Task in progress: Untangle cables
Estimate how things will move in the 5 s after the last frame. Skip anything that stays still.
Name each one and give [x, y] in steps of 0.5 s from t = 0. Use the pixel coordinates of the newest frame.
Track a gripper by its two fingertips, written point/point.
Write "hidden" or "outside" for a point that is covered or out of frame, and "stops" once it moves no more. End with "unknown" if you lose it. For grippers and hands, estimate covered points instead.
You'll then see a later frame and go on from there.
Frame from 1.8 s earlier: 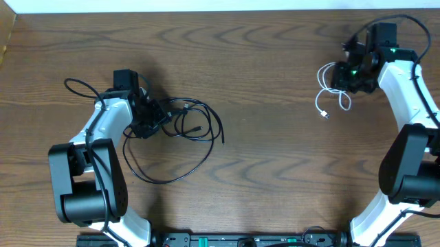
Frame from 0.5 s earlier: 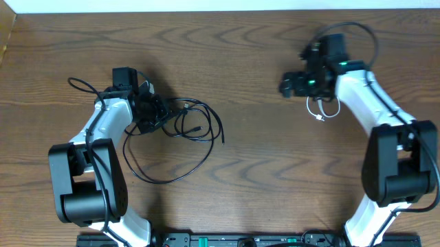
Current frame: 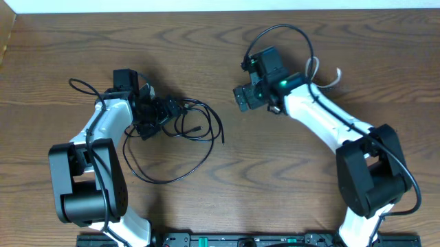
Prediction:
white cable: [309, 86] [298, 92] [298, 99] [316, 107] [332, 111] [344, 110] stops
robot's right gripper: [239, 97]/[267, 85] [297, 76]/[325, 70] [277, 81]/[277, 81] [320, 95]/[320, 95] [363, 113]/[363, 113] [349, 81]/[350, 81] [272, 82]/[279, 80] [228, 112]/[243, 105] [223, 114]/[246, 102] stops

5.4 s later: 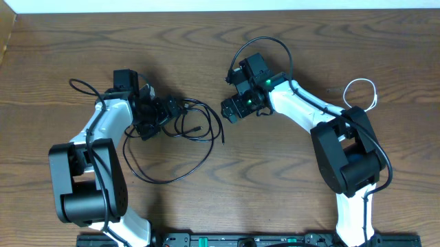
robot's left gripper: [160, 129]/[183, 112] [160, 129]/[183, 112] [160, 128]/[183, 111] [174, 114]/[175, 114] [171, 122]/[175, 118] [163, 141]/[164, 140] [162, 144]/[163, 143] [166, 147]/[170, 145] [165, 148]/[171, 145] [180, 140]/[186, 136] [189, 124]/[194, 117]
robot's right gripper: [223, 114]/[246, 102] [223, 114]/[246, 102] [223, 114]/[246, 102] [232, 111]/[240, 107] [230, 109]/[232, 108] [211, 122]/[217, 118] [203, 106]/[211, 100] [200, 108]/[208, 101] [202, 103]/[202, 103] [203, 94]/[203, 94] [200, 102]/[200, 102]

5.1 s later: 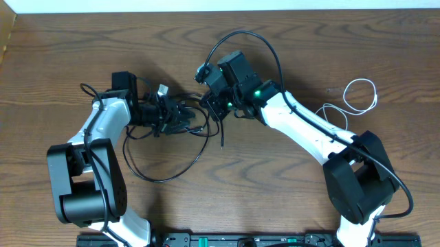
long black cable: [173, 137] [172, 139] [172, 138] [171, 138] [170, 135] [167, 129] [165, 125] [164, 125] [164, 127] [165, 130] [167, 134]
coiled black cable: [190, 117] [192, 121] [192, 120] [192, 118] [188, 110] [177, 91] [167, 76] [161, 78] [156, 81] [165, 96] [176, 117]
robot's left gripper: [191, 120]/[195, 114] [194, 107]/[196, 100] [194, 107]/[196, 100] [194, 105]/[194, 104] [194, 106]/[194, 105] [192, 67]/[192, 66] [180, 39]/[180, 39] [155, 33]/[155, 33] [154, 38]/[154, 38] [164, 61]/[164, 61] [172, 105]/[173, 100]
robot's right gripper: [201, 105]/[201, 105] [203, 112]/[203, 112] [191, 112]/[191, 112] [189, 120]/[198, 110] [220, 111]/[235, 102] [214, 112]/[231, 104] [198, 115]/[216, 105] [198, 113]/[218, 101] [196, 112]/[218, 99] [201, 109]/[224, 96] [202, 109]/[225, 96]

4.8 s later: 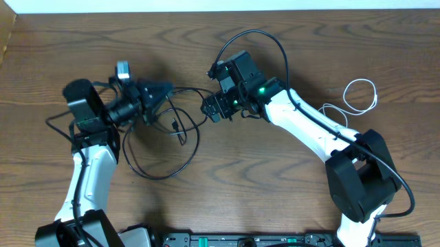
long black cable: [166, 134] [168, 134] [171, 134] [171, 134] [171, 134] [171, 134] [171, 134] [171, 134] [174, 133] [178, 131] [185, 122]
coiled black cable: [175, 114] [177, 122] [185, 125] [185, 125] [185, 125] [185, 125] [185, 125] [187, 126] [188, 126] [190, 126] [196, 125]
robot's left gripper: [171, 86]/[171, 85] [173, 128]/[182, 113] [156, 132]/[173, 116] [135, 135]/[160, 116] stops
robot's right gripper: [202, 109]/[225, 97] [203, 109]/[226, 96] [211, 103]/[227, 95] [188, 113]/[200, 104] [182, 115]/[192, 104] [182, 114]/[191, 106] [193, 132]/[202, 125] [199, 140]/[205, 136] [200, 138]/[205, 134] [202, 127]/[202, 127] [200, 96]/[200, 96]

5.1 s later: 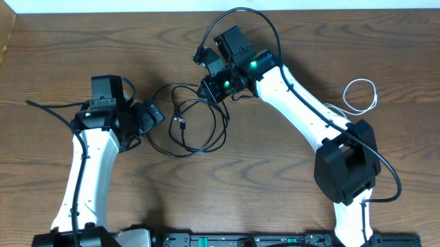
long black cable: [187, 120] [186, 115] [189, 106] [190, 104] [190, 104] [190, 105] [190, 106] [188, 106] [190, 92] [198, 79] [204, 72]
coiled black cable: [197, 125] [198, 125] [197, 123] [197, 123] [197, 123] [197, 123] [197, 125] [195, 126] [193, 120] [194, 114] [195, 110]
robot's left gripper: [133, 135]/[160, 115] [136, 129]/[162, 110] [179, 120]/[204, 120] [174, 121]/[201, 119] [172, 131]/[199, 126] [172, 131]/[199, 126] [172, 131]/[199, 126] [174, 127]/[197, 120] [178, 121]/[194, 112] [168, 127]/[188, 117] [164, 131]/[185, 121]
robot's right gripper: [199, 95]/[199, 95] [200, 79]/[200, 79] [190, 42]/[190, 42] [200, 65]/[207, 64] [211, 80]/[228, 78] [206, 99]/[221, 97] [206, 103]/[211, 103] [213, 99]/[213, 99] [204, 58]/[204, 58] [204, 31]/[204, 31] [217, 8]/[217, 8]

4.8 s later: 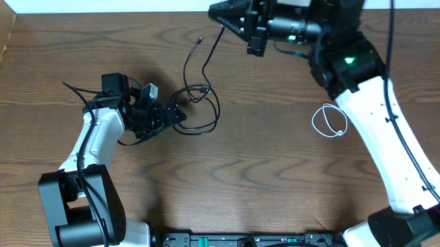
long black cable: [202, 74] [208, 68] [227, 63] [260, 69] [277, 94] [279, 111] [296, 106] [301, 107] stops
robot's left gripper: [164, 128]/[185, 117] [165, 131]/[186, 121] [162, 136]/[183, 125] stops
robot's right gripper: [212, 14]/[212, 14] [223, 8]/[223, 8] [248, 4]/[248, 4] outside [331, 21]/[331, 21] [326, 72]/[326, 72] [330, 83]/[358, 83] [324, 77]/[353, 76] [276, 81]/[291, 75] [228, 91]/[231, 88] [208, 109]/[213, 104]

